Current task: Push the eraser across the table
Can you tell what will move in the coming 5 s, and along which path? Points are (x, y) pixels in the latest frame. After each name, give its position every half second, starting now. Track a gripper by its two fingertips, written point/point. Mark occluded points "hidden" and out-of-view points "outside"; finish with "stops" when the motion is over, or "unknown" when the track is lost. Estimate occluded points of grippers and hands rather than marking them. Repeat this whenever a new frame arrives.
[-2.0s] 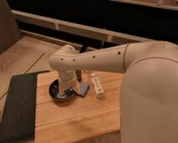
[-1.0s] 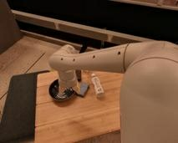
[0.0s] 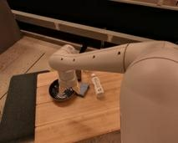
robot's right gripper: (63, 94)/(79, 92) (69, 93)/(72, 93) (76, 88)/(77, 88) (77, 85)/(78, 85) (82, 82)/(83, 82) (81, 80)/(82, 80) (83, 80)/(84, 79) (83, 79)/(84, 79) (82, 80)/(83, 80) (83, 73)/(84, 73) (82, 72)/(83, 72)

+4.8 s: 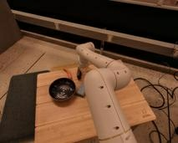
black eraser: (79, 73) (76, 73) (74, 74) (73, 74) (72, 73) (71, 72) (71, 71) (70, 69) stops
robot's right gripper: (82, 72)/(83, 72) (80, 71)/(81, 71) (74, 70)/(75, 70) (80, 74)/(81, 74) (79, 82)/(80, 82) (75, 80)/(76, 80) (77, 77)/(78, 77) (77, 69)/(77, 69) (76, 70)/(77, 70) (76, 75)/(76, 74) (75, 74)/(76, 74)

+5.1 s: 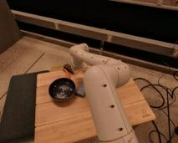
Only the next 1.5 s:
robot's right gripper: (74, 73)/(75, 73) (71, 73)/(72, 73) (72, 75)/(73, 74) (67, 68)/(67, 68)

